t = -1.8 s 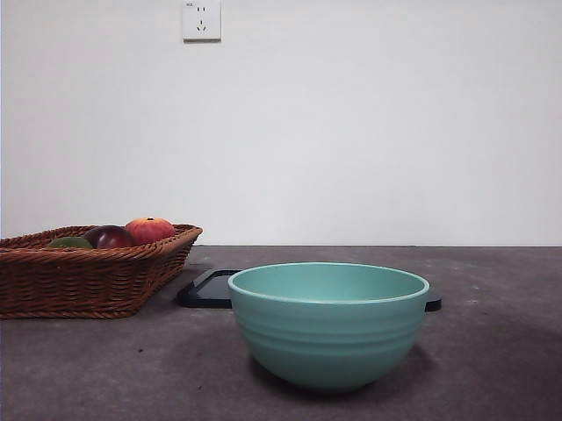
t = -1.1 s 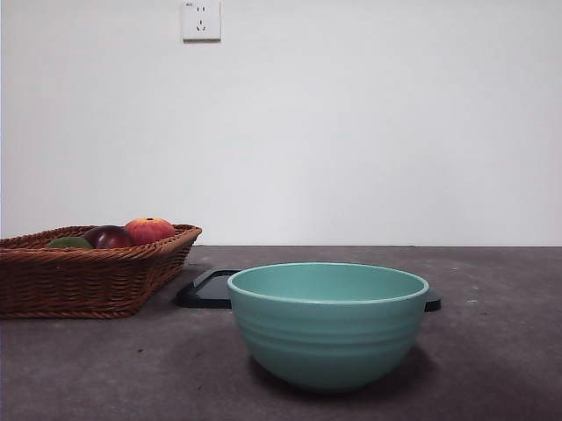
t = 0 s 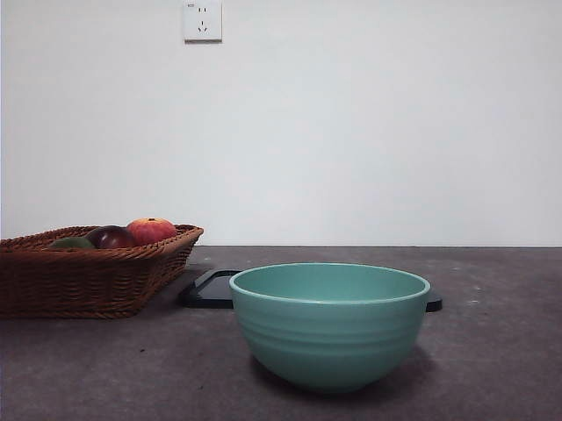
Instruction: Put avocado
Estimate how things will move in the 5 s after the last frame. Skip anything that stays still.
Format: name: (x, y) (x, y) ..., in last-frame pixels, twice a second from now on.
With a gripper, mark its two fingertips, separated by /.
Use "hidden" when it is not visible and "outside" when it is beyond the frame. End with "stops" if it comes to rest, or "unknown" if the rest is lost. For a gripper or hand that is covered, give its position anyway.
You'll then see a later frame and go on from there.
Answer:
green avocado: (70, 261) (70, 261) (70, 261) (70, 261) (70, 261) (70, 261) (70, 261) (69, 217) (107, 88) (258, 124) (313, 291)
left gripper: outside outside outside outside (19, 194)/(110, 167) (28, 258)/(128, 240) (34, 280)/(113, 268) (42, 230)/(104, 225) (77, 98)/(147, 96) (223, 146)/(306, 132) (275, 301)/(358, 309)

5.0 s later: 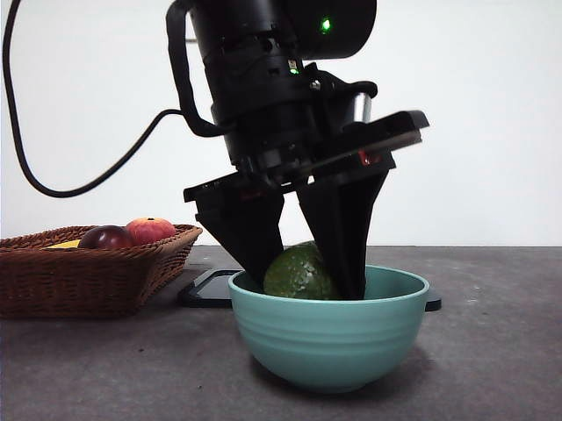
green avocado: (313, 290) (314, 318) (324, 322) (325, 322) (325, 322) (325, 322) (325, 322) (321, 322) (324, 322) (322, 288) (307, 253)
teal bowl: (328, 326) (320, 325) (328, 328) (328, 328) (328, 328) (328, 328) (328, 328) (328, 328) (336, 328) (333, 294) (310, 256)
left gripper: (276, 300)/(358, 308) (269, 326)/(355, 333) (291, 236)/(391, 217) outside outside outside outside outside outside outside outside
right gripper: outside outside outside outside outside outside (386, 76)/(461, 146) (378, 244)/(464, 267) (386, 322)/(429, 322) (384, 285)/(393, 284) (355, 249)/(361, 249)

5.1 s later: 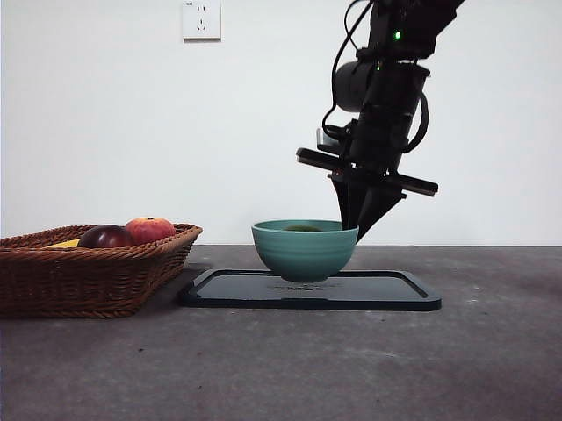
green avocado: (303, 248) (306, 261) stops
teal bowl: (305, 251) (312, 263) stops
right gripper: (347, 246)/(352, 246) (332, 237)/(387, 244) (390, 42)/(469, 42) outside outside outside outside outside outside outside outside

